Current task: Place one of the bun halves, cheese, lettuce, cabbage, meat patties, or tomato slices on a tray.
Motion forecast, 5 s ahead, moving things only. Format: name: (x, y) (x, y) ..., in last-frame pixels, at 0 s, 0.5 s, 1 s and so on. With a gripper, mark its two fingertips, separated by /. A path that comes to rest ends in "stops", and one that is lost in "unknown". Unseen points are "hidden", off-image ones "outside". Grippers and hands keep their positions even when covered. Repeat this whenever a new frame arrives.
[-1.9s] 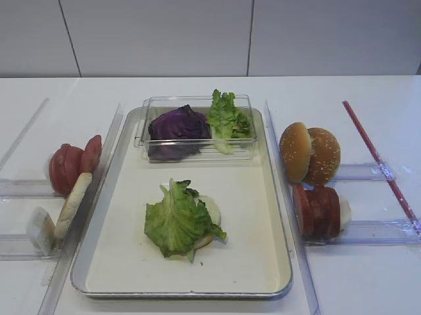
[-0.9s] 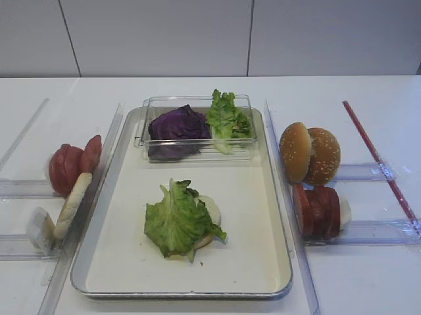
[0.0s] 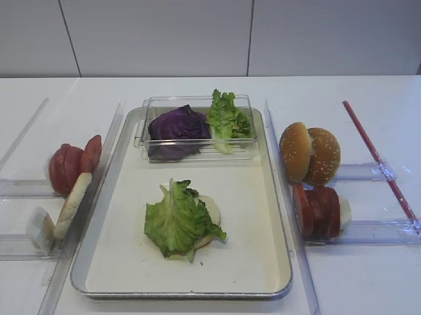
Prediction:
robot's left gripper: outside outside outside (40, 56)/(73, 62) (72, 97)/(101, 106) (82, 129)/(110, 138) (87, 145)/(114, 153) (89, 149)/(111, 155) (89, 151)/(109, 155) (88, 158)/(104, 162) (91, 159)/(98, 161)

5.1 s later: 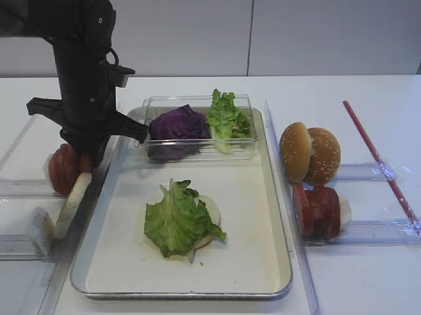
red tomato slice: (86, 157) (86, 156) (85, 140) (67, 129) (43, 134) (83, 143) (124, 135) (138, 125) (143, 116) (156, 130) (171, 150)
robot's left gripper: (91, 159)/(98, 161) (91, 157)/(99, 159) (88, 135)/(96, 137) (77, 107)/(86, 109) (28, 135)/(38, 135) (87, 146)/(94, 142) (127, 139)/(131, 132) (140, 130)/(143, 122) (143, 118)/(146, 109) (153, 133)/(155, 125) (172, 154)/(175, 146)

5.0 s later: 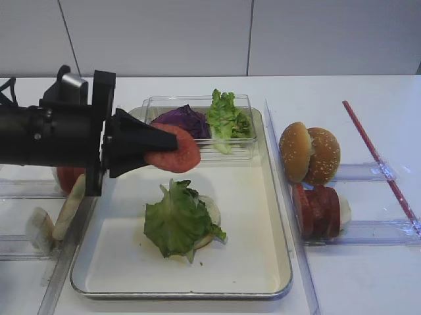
red tomato slice: (171, 148) (170, 173) (152, 182) (156, 183) (168, 188) (171, 187) (176, 193) (179, 197) (175, 207) stops
pale bun half: (70, 207) (69, 208) (58, 208) (60, 208) (68, 209) (68, 210) (68, 212) (68, 213) (68, 213) (68, 210) (67, 210)
robot's left gripper: (172, 151)/(174, 144) (172, 178)/(175, 171) (153, 185)/(156, 179) (159, 186)/(162, 180) (168, 192)/(172, 187) (173, 190)/(176, 184) (178, 201)/(181, 196) (179, 202)/(182, 195) (176, 209)/(186, 187) (174, 209)/(187, 186) (166, 208)/(182, 187)

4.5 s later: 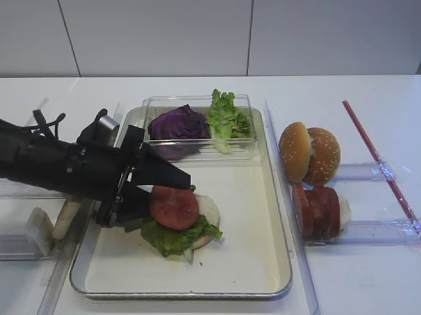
pale bun half: (68, 210) (67, 210) (65, 210) (63, 209) (59, 208) (57, 204) stops
robot's left gripper: (175, 208)/(187, 186) (166, 207)/(182, 186) (157, 214)/(175, 194) (154, 218)/(173, 199) (151, 219)/(171, 200) (151, 210)/(171, 193) (141, 200)/(164, 186) (137, 180)/(161, 168) (119, 131)/(144, 124) (65, 113)/(93, 114) (11, 96)/(43, 104)

